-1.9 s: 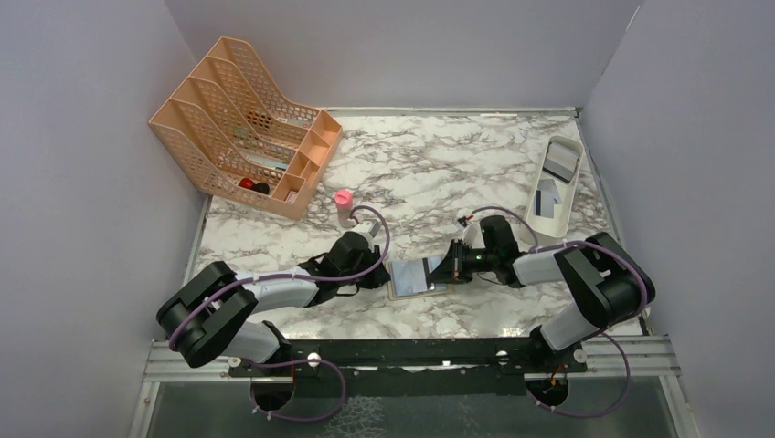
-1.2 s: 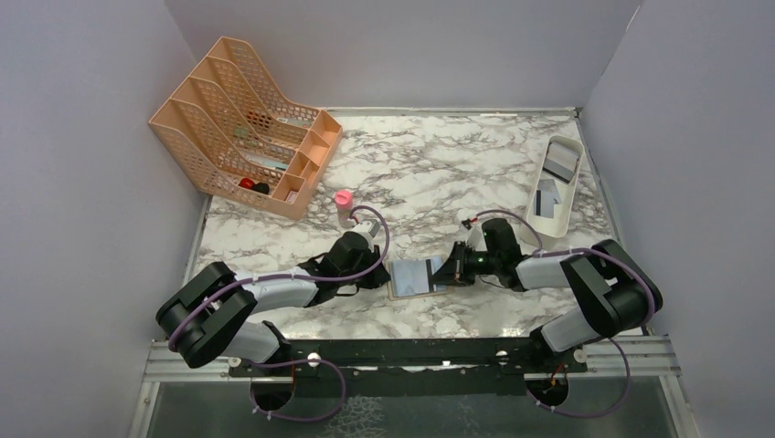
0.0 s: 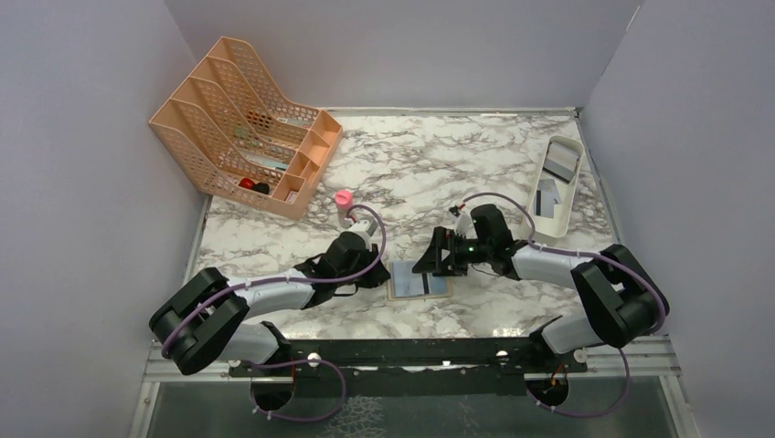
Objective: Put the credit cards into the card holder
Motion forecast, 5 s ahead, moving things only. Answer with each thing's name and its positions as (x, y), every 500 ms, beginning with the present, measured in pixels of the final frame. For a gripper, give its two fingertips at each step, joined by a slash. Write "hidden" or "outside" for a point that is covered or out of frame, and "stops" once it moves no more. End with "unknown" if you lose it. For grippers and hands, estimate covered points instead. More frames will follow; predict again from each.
gray credit card with black stripe: (419, 278) (419, 278) (413, 278) (411, 278) (408, 279) (407, 279) (407, 278) (404, 279) (401, 280) stops
robot's right gripper: (414, 269)/(432, 273) (410, 270)/(428, 274) (397, 273)/(415, 277) (397, 272)/(418, 275) (411, 258)/(432, 258) (431, 268)/(431, 268) (422, 275)/(422, 275) (416, 279)/(416, 279) (415, 269)/(435, 270) (421, 279)/(450, 281) (411, 279)/(436, 285)

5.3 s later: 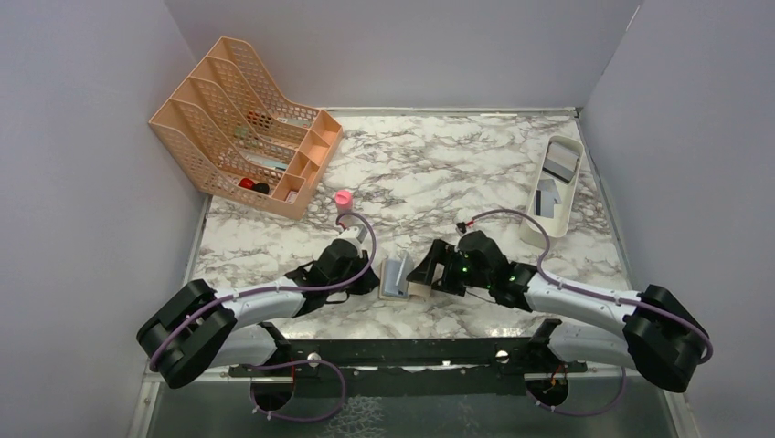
robot's left gripper: (379, 281)/(379, 281) (383, 282)/(384, 282) (382, 283)/(385, 283) (362, 272)/(369, 272) (362, 273)/(364, 273) (371, 278)/(373, 278) (377, 278)/(378, 278) (379, 277)/(381, 277) (381, 278)/(382, 277) (385, 275)/(386, 275) (388, 274)/(389, 274)
robot's right gripper: (408, 277)/(430, 285) (396, 277)/(416, 284) (392, 271)/(413, 276) (389, 270)/(409, 272) (392, 275)/(400, 275) (402, 271)/(406, 270) stops

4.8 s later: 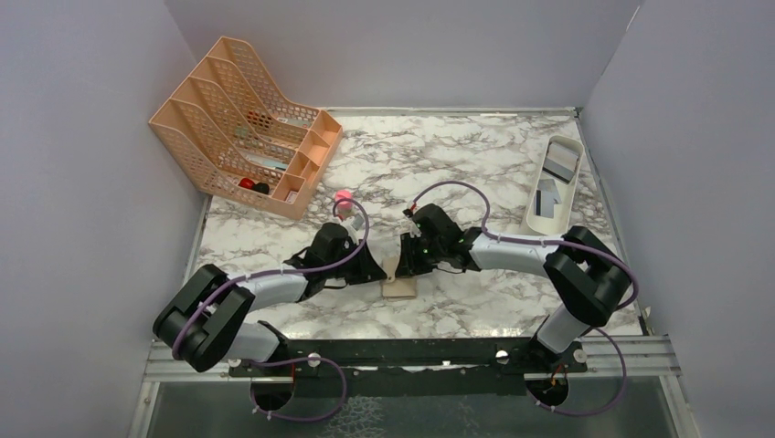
robot's left gripper: (385, 275)/(387, 275) (389, 274)/(390, 274) (389, 274)/(390, 273) (389, 274)/(391, 274) (389, 274)/(390, 274) (390, 271)/(391, 271) (396, 261)/(396, 261) (395, 264)/(395, 264) (393, 264)/(393, 264) (399, 265)/(399, 265) (399, 270)/(399, 270)

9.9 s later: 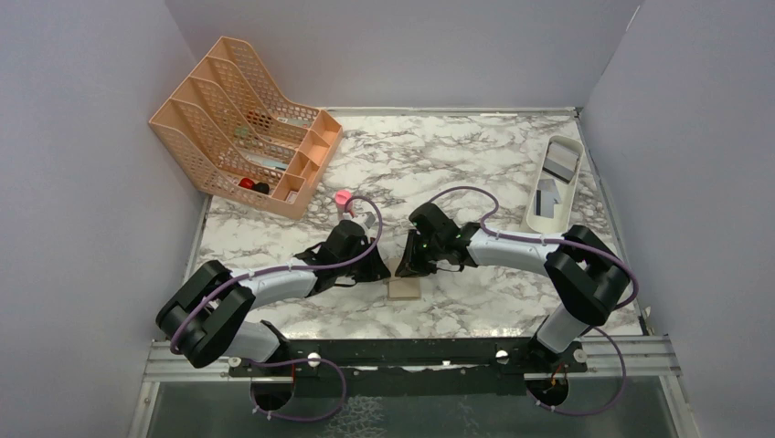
robot's left gripper: (389, 273)/(390, 273) (390, 273)/(391, 273) (391, 273)/(391, 273) (392, 273)/(392, 273) (393, 271)/(394, 271) (402, 261)/(402, 261) stops

